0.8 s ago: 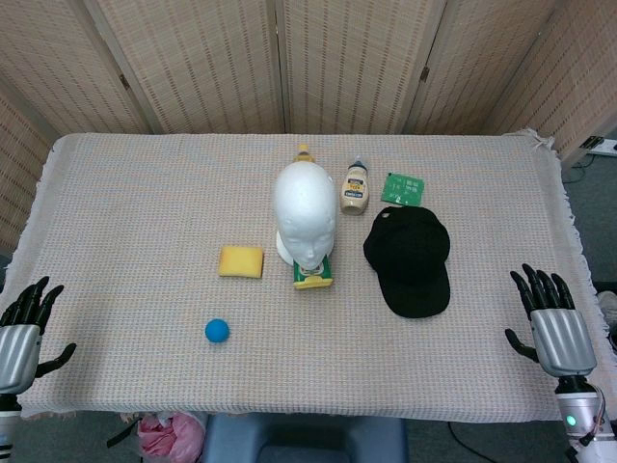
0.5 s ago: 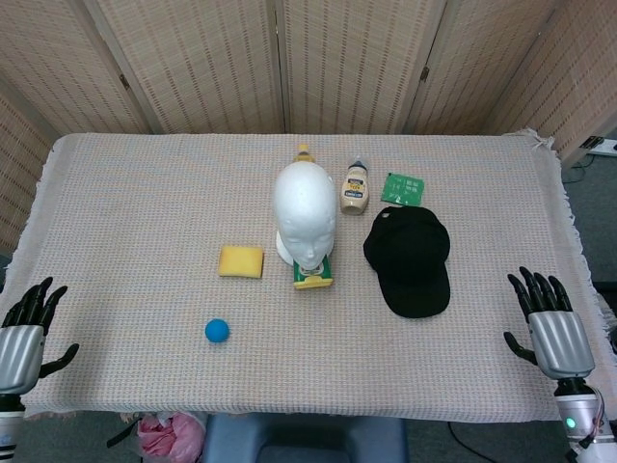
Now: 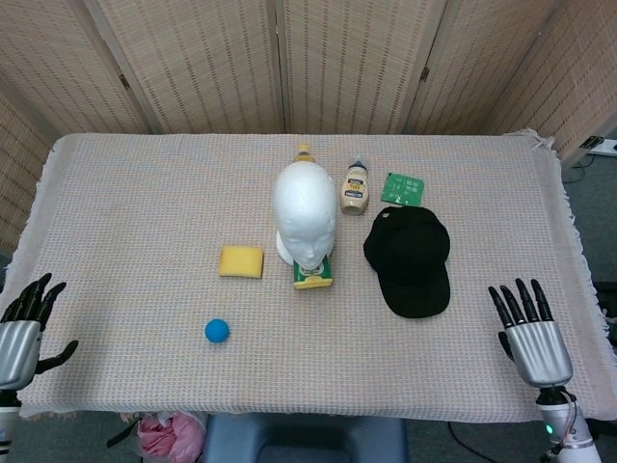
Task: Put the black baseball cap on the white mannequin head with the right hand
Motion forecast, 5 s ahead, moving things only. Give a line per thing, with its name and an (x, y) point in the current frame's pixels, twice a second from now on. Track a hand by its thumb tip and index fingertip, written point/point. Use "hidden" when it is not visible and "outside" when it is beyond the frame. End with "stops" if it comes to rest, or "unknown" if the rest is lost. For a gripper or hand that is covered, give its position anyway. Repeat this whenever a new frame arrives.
black baseball cap: (408, 258) (408, 258) (408, 258) (408, 258) (403, 255) (403, 238) (406, 212) (393, 184) (345, 166) (310, 179) (302, 204)
left robot hand: (76, 341)/(65, 284) (68, 343)/(52, 283) (61, 344)/(41, 283) (58, 344)/(37, 282) (55, 343)/(34, 282) (53, 344)/(31, 282) (53, 344)/(28, 281) (50, 343)/(24, 280) (44, 340)/(16, 277) (39, 341)/(10, 278) (35, 342)/(5, 278)
right robot hand: (500, 334)/(490, 288) (462, 323)/(455, 298) (428, 313)/(424, 304) (424, 304)/(419, 293) (420, 294)/(416, 282) (426, 278)/(422, 266) (435, 260)/(432, 247) (415, 245)/(411, 231) (351, 231)/(347, 218) (307, 238)/(302, 227) (299, 262)/(294, 252)

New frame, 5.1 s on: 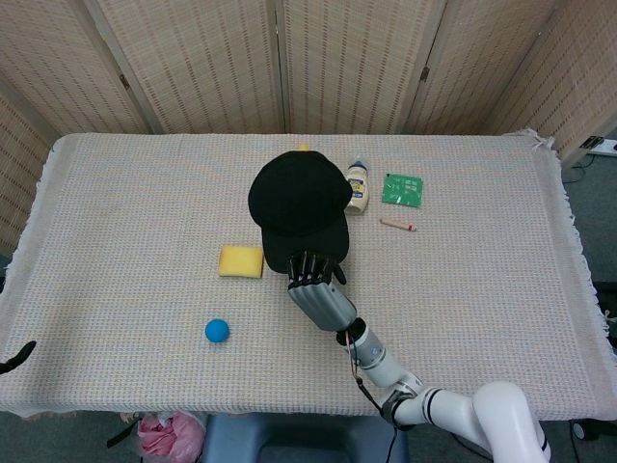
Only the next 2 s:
black baseball cap: (301, 209) (309, 224) stops
left robot hand: (35, 342)/(4, 278) (35, 342)/(4, 278) (34, 341)/(4, 278) (38, 340)/(9, 278) (56, 345)/(34, 284)
right robot hand: (298, 267)/(292, 257) (308, 283)/(303, 274) (313, 275)/(299, 247) (382, 293)/(366, 256) (471, 326)/(476, 265)

